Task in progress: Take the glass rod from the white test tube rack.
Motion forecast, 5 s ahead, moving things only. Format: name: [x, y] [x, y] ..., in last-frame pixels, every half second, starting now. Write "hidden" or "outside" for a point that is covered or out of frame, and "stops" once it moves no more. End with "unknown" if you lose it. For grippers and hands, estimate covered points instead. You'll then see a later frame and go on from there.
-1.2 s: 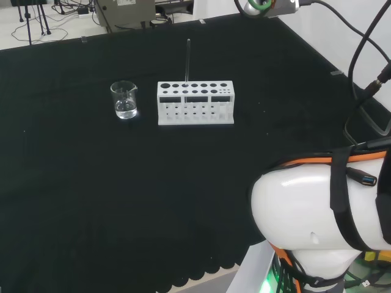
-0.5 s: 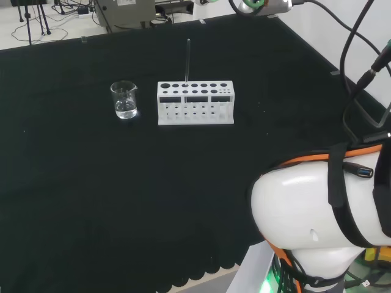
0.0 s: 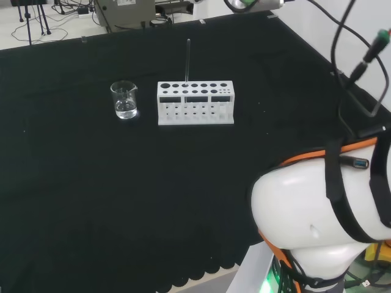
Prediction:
clear glass rod: [187, 76] [187, 76] [187, 76] [187, 76] [187, 76] [187, 76] [187, 76] [187, 76] [187, 76] [186, 73] [185, 66]
robot's hand: outside outside outside outside [182, 19] [184, 30] [186, 39] [184, 50] [188, 55] [191, 49] [184, 39]

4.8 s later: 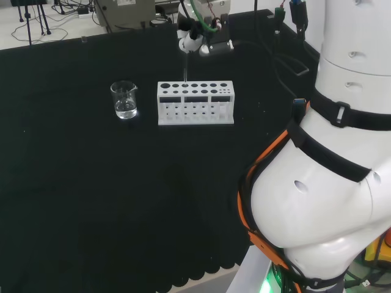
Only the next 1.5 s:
clear glass rod: [186, 68] [185, 62] [173, 34] [170, 32]
robot's hand: [189, 43] [185, 38] [178, 8] [173, 1]

